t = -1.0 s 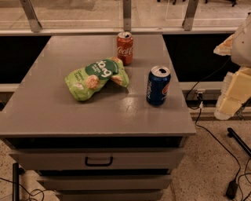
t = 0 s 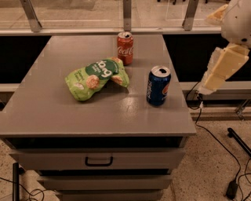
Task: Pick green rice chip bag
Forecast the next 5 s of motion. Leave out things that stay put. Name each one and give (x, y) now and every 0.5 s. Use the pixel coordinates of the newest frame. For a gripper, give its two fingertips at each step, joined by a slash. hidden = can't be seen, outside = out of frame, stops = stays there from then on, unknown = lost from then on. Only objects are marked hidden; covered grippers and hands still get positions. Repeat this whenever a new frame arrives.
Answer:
robot gripper: (205, 20)/(202, 92) (190, 4)/(187, 73) (176, 0)/(170, 58) (161, 0)/(155, 51) (148, 0)/(147, 60) (131, 4)/(136, 73) (116, 14)/(125, 82) (108, 25)/(119, 90) (101, 37)/(116, 98) (98, 41)/(113, 98) (97, 46)/(111, 97)

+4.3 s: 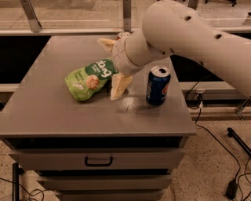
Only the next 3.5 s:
green rice chip bag: (97, 79) (97, 79) (97, 79) (97, 78) (96, 78) (95, 76) (89, 65) (84, 55)
robot gripper: (98, 40)/(113, 99) (97, 44)/(112, 97) (97, 49)/(110, 95) (97, 54)/(108, 92) (98, 60)/(106, 86) (98, 63)/(104, 80) (95, 52)/(99, 70) (92, 42)/(95, 61)

